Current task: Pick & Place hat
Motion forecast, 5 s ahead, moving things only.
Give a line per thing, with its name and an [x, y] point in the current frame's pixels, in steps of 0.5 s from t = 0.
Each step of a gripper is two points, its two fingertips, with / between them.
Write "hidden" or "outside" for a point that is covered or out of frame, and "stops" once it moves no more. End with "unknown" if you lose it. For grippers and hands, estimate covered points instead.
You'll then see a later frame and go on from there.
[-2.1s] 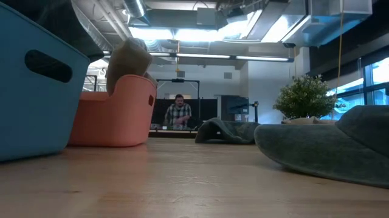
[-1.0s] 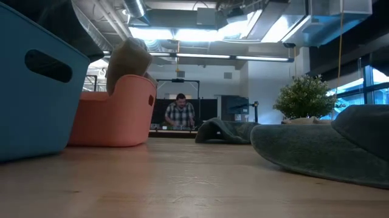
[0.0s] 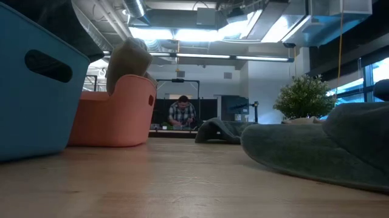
dark green baseball cap: [331, 147] [297, 102] [259, 58] [217, 34] [183, 19] [172, 24] [172, 25] [170, 26] [167, 25] [161, 23] [159, 21]

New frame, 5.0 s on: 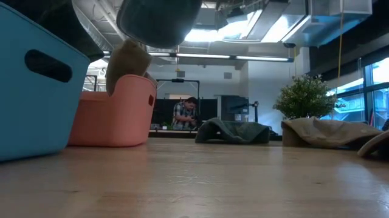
dark green baseball cap: [159, 21] [161, 20] hidden hidden [40, 14] [40, 17] [46, 22] stops

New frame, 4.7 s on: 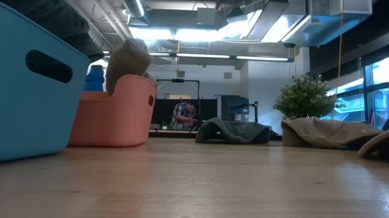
robot's right gripper: outside outside outside outside [238, 19]/[248, 23] [216, 6]/[225, 16] [230, 75]/[236, 77] [233, 103]/[244, 106] [234, 117]/[248, 121] [245, 121]/[262, 125] [220, 110]/[233, 117]

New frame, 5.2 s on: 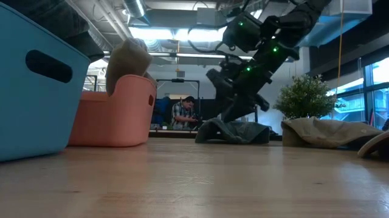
dark green baseball cap: [232, 132] [232, 132] [232, 132] [230, 133] [222, 134] [215, 136] [211, 139] stops
robot's right gripper: [211, 118]/[223, 122] [218, 128]/[226, 124] [219, 122]/[228, 118] [220, 132]/[225, 130] [211, 152]/[216, 153] [213, 159]/[214, 160] [235, 152]/[233, 157] [280, 94]/[283, 105] [294, 102]/[309, 111] [285, 131]/[304, 138] [278, 138]/[289, 143]

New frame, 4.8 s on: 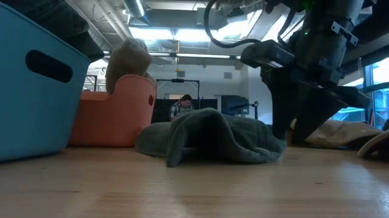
dark green baseball cap: [211, 138] [210, 137] [210, 137] [210, 137] [210, 137] [210, 137] [208, 137] [195, 112] [190, 61] [205, 39] [202, 37]
robot's right gripper: [277, 138]/[293, 144] [290, 142]/[296, 144] [315, 133]/[316, 133] [289, 120]/[292, 125] [278, 101]/[289, 123] [277, 112]/[291, 134] [258, 126]/[272, 150] [248, 102]/[248, 103] outside outside outside

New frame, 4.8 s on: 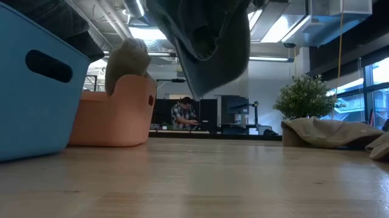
dark green baseball cap: [204, 38] [199, 36] [195, 34] [192, 32] [190, 32] [187, 31] [187, 30] [189, 28] [190, 28] [186, 28] [182, 29]

